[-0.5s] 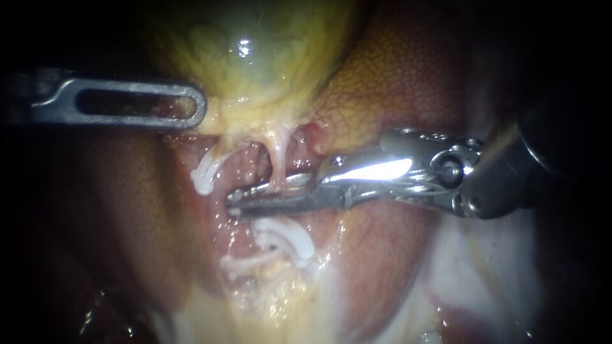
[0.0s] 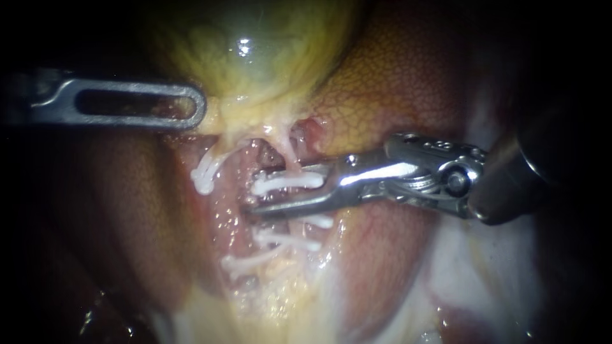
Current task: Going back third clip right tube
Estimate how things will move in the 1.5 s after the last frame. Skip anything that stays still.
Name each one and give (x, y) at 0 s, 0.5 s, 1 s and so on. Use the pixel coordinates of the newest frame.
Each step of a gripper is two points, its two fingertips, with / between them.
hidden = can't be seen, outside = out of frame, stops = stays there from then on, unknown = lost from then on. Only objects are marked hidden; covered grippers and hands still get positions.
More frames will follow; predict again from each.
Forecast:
left gripper: (206, 107)/(202, 103) (204, 107)/(200, 103) (205, 106)/(202, 103) (229, 109)/(225, 105)
right gripper: (256, 175)/(247, 212) (303, 176)/(303, 226) (350, 166)/(355, 230) (372, 160)/(376, 230)

